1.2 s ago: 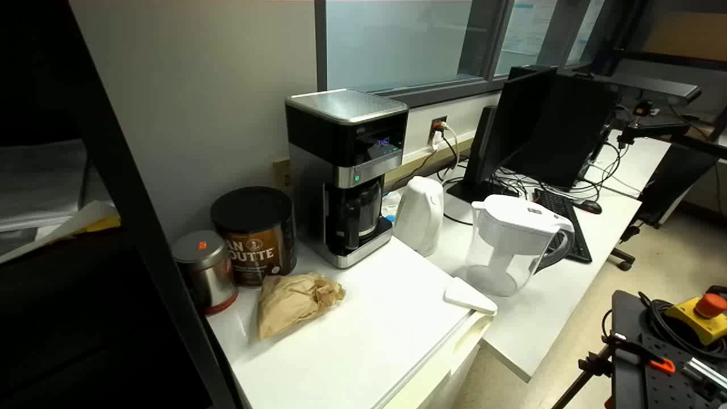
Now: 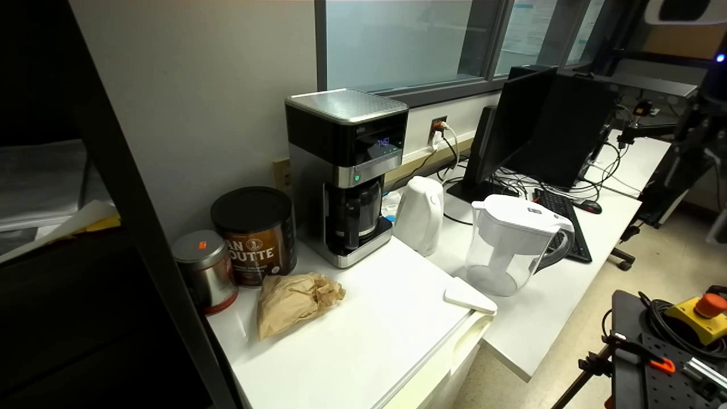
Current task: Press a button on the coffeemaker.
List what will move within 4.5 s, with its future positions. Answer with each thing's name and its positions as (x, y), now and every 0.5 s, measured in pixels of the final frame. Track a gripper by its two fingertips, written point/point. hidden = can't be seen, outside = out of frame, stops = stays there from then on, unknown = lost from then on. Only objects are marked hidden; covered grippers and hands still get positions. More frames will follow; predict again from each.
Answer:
gripper: (676, 186)/(712, 236) (565, 172)/(572, 195) (504, 162)/(504, 162) (463, 164)/(463, 164) (434, 159)/(434, 160) (413, 157)/(413, 158) (402, 158)/(402, 158) (401, 158)/(401, 159) (401, 162)/(401, 163) (421, 165)/(421, 166)

